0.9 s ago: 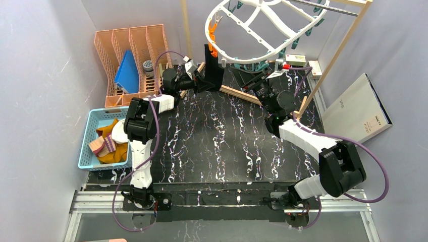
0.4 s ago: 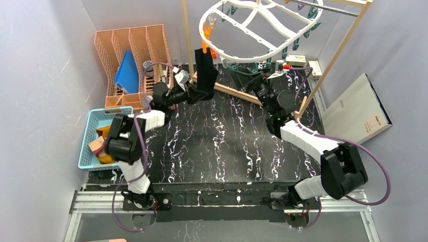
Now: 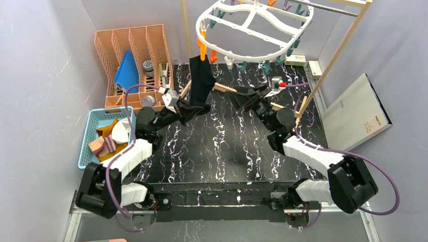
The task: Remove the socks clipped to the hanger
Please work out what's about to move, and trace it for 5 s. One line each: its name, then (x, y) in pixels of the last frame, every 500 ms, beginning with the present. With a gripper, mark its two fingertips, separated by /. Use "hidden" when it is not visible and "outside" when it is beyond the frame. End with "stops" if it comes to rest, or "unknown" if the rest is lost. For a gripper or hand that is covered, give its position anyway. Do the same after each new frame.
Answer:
black sock: (201, 83) (208, 100) (210, 103) (211, 102) (212, 100) (212, 100) (213, 100) (213, 100) (212, 105) (203, 129) (188, 116)
robot's left gripper: (203, 106)/(204, 106) (204, 124)/(205, 125) (207, 127)/(207, 128) (209, 127)/(209, 127) (211, 125)/(211, 125) (212, 123)/(212, 123) (213, 123)/(213, 124) (213, 124)/(213, 124) (214, 125)/(214, 125) (213, 124)/(213, 125) (193, 104)/(194, 104)
robot's right gripper: (227, 90)/(235, 86) (218, 87)/(227, 81) (216, 68)/(222, 62) (216, 66)/(220, 62) (216, 65)/(222, 61) (214, 64)/(218, 61) (213, 62)/(216, 59) (213, 59)/(216, 57) (214, 58)/(215, 56) (214, 58)/(216, 56) (211, 69)/(217, 65)

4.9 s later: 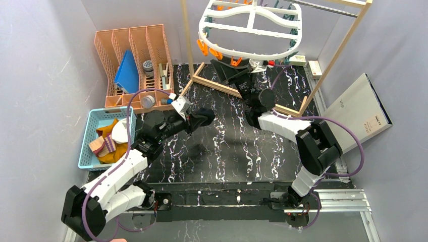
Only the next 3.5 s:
black sock: (202, 119) (156, 110) hidden hidden hidden (106, 140) stops
robot's left gripper: (207, 116)/(207, 117) (156, 93)/(157, 93) (95, 120)/(95, 120) (112, 142)/(114, 138) (104, 137)/(111, 116) (142, 110)/(156, 100) (169, 110)/(185, 119) (169, 106)/(187, 116)
robot's right gripper: (212, 59)/(218, 55) (215, 84)/(220, 82) (221, 116)/(226, 113) (221, 117)/(228, 114) (221, 120)/(228, 118) (213, 114)/(225, 112) (229, 108)/(246, 109) (245, 105)/(263, 107)

